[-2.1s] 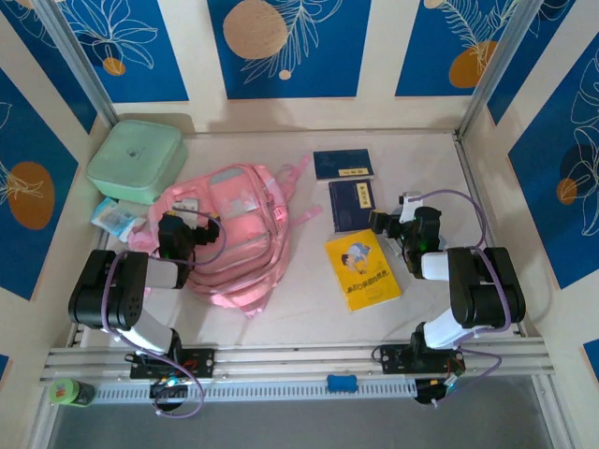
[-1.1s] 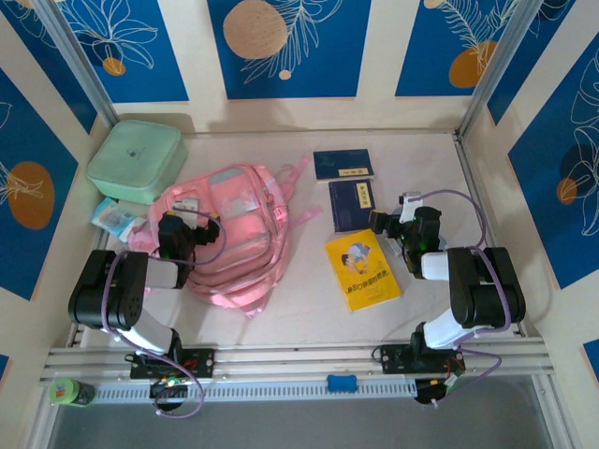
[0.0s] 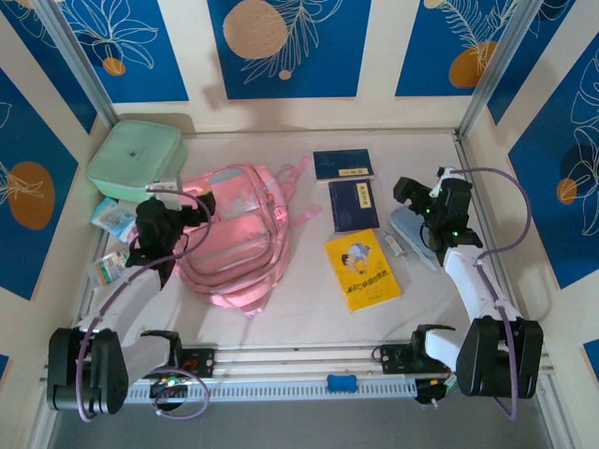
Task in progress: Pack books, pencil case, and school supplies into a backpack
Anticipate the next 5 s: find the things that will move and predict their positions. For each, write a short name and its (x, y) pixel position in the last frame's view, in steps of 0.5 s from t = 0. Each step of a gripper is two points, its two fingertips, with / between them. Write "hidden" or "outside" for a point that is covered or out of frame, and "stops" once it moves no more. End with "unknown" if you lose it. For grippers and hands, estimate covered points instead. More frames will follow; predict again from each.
pink backpack: (225, 235) (225, 235) (225, 235) (225, 235) (229, 233) (246, 232) (256, 232) (256, 233) (255, 233) (252, 232) (249, 229)
left gripper: (208, 191)/(206, 195) (213, 207)/(211, 210) (225, 237)/(214, 246) (229, 261)/(211, 273) (231, 267)/(214, 277) (233, 254)/(219, 263) (232, 246)/(216, 256) (231, 246)/(212, 258) (246, 267)/(225, 278) (247, 270)/(227, 280) (243, 264)/(232, 271)
right gripper: (399, 185)/(402, 190) (367, 204)/(376, 215) (315, 219)/(334, 229) (282, 228)/(301, 235) (282, 228)/(292, 232) (285, 244)/(290, 247) (290, 235)/(302, 241) (299, 202)/(324, 212) (296, 211)/(322, 222) (302, 225)/(328, 235) (303, 225)/(330, 235)

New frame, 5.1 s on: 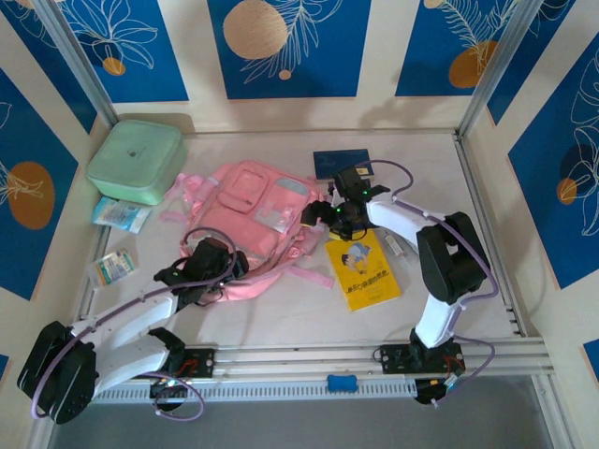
pink backpack: (249, 228) (246, 222) (245, 222) (244, 223) (243, 222) (241, 222) (240, 222) (239, 221) (240, 220) (242, 217) (243, 213)
left gripper: (242, 263)/(233, 269) (233, 250)/(225, 256) (230, 246)/(216, 255) (234, 244)/(216, 255) (261, 248)/(249, 258) (289, 252)/(282, 260) (304, 253)/(301, 260) (301, 249)/(299, 253) (298, 240)/(297, 244) (282, 248)/(281, 252) (273, 253)/(272, 256)
right gripper: (303, 224)/(330, 235) (298, 226)/(311, 232) (298, 228)/(307, 233) (297, 229)/(303, 234) (296, 229)/(301, 234) (295, 229)/(300, 234) (293, 229)/(298, 234) (292, 229)/(297, 234) (294, 227)/(299, 231) (296, 217)/(301, 223) (297, 213)/(302, 219)

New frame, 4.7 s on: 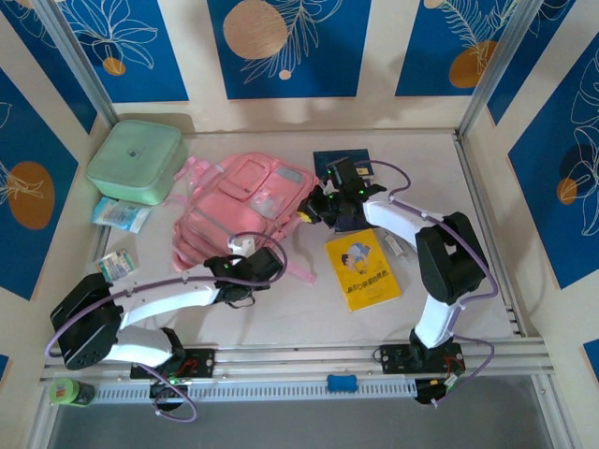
left gripper: (271, 254)/(271, 258) (273, 252)/(272, 255) (265, 250)/(264, 254) (264, 250)/(263, 254) (270, 252)/(269, 256) (267, 254)/(266, 257) (256, 261)/(255, 265) (260, 258)/(259, 262) (258, 258)/(257, 262) (248, 260)/(247, 264) (252, 258)/(251, 262)
right gripper: (298, 213)/(302, 219) (297, 213)/(301, 219) (298, 204)/(303, 210) (300, 197)/(310, 207) (294, 208)/(307, 223) (278, 231)/(286, 240) (289, 218)/(296, 225) (284, 225)/(301, 240) (268, 246)/(282, 257) (285, 243)/(290, 247) (295, 236)/(300, 240)

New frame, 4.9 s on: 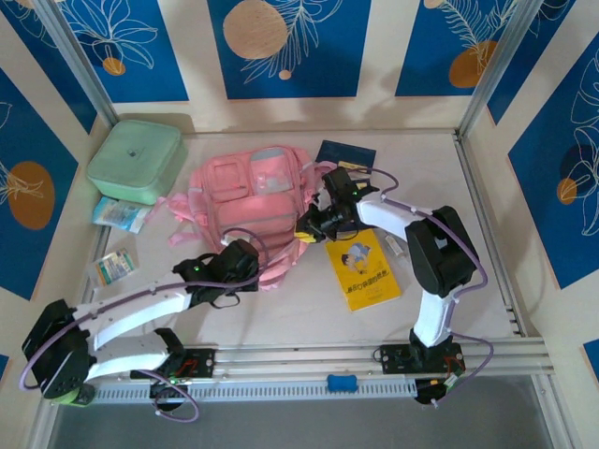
left gripper: (252, 258)/(251, 262) (253, 258)/(252, 262) (254, 257)/(253, 261) (260, 252)/(259, 256) (270, 243)/(267, 247) (279, 234)/(275, 239) (278, 233)/(275, 237) (267, 237)/(265, 241) (247, 246)/(245, 250) (234, 254)/(231, 258) (234, 256)/(231, 260)
right gripper: (296, 235)/(300, 239) (292, 241)/(297, 244) (289, 246)/(293, 250) (290, 245)/(295, 249) (295, 239)/(299, 243) (299, 233)/(304, 237) (299, 233)/(304, 237) (299, 234)/(303, 238) (296, 236)/(302, 241) (288, 239)/(296, 245) (284, 244)/(289, 248)

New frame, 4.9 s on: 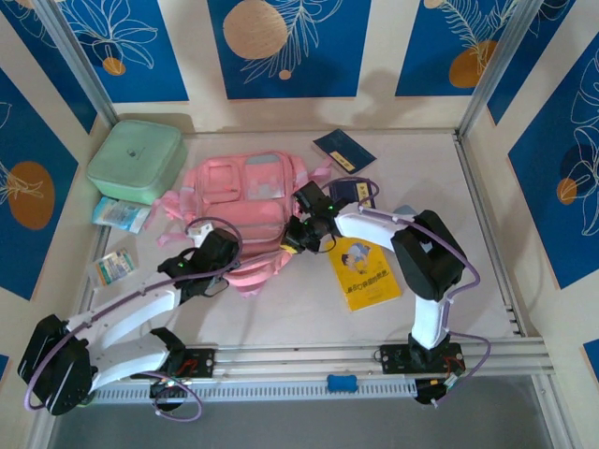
left gripper: (235, 256)/(232, 260) (232, 256)/(227, 261) (260, 251)/(256, 259) (286, 245)/(283, 255) (293, 242)/(291, 248) (289, 244)/(288, 247) (284, 243)/(283, 247) (273, 240)/(272, 244) (249, 247)/(247, 251) (233, 251)/(231, 254) (228, 249)/(226, 252)
right gripper: (282, 246)/(286, 250) (295, 235)/(300, 239) (300, 230)/(305, 235) (297, 231)/(302, 236) (294, 232)/(299, 237) (294, 233)/(299, 237) (293, 233)/(297, 237) (291, 233)/(296, 237) (294, 230)/(299, 234) (296, 225)/(308, 231) (288, 223)/(309, 235)

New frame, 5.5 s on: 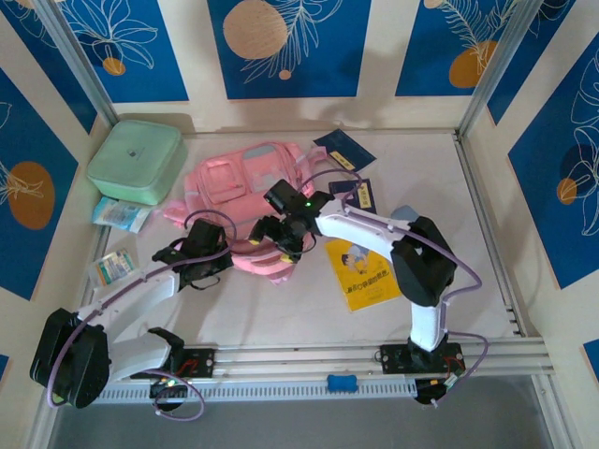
yellow book: (362, 269) (362, 269) (362, 269) (362, 269) (362, 269) (362, 269) (361, 270) (358, 270) (348, 271) (341, 271) (341, 270)
left gripper: (228, 252)/(226, 255) (227, 252)/(226, 255) (215, 238)/(214, 241) (206, 226)/(203, 230) (223, 232)/(213, 239) (267, 249)/(249, 260) (308, 262)/(296, 271) (338, 272)/(333, 278) (332, 268)/(328, 273) (327, 265)/(324, 269) (327, 265)/(324, 269)
right gripper: (252, 241)/(284, 259) (266, 250)/(274, 254) (267, 254)/(275, 259) (266, 260)/(275, 265) (283, 259)/(297, 269) (333, 246)/(354, 267) (348, 253)/(376, 277) (359, 260)/(391, 285) (353, 266)/(379, 286) (349, 270)/(368, 285) (352, 268)/(367, 278)

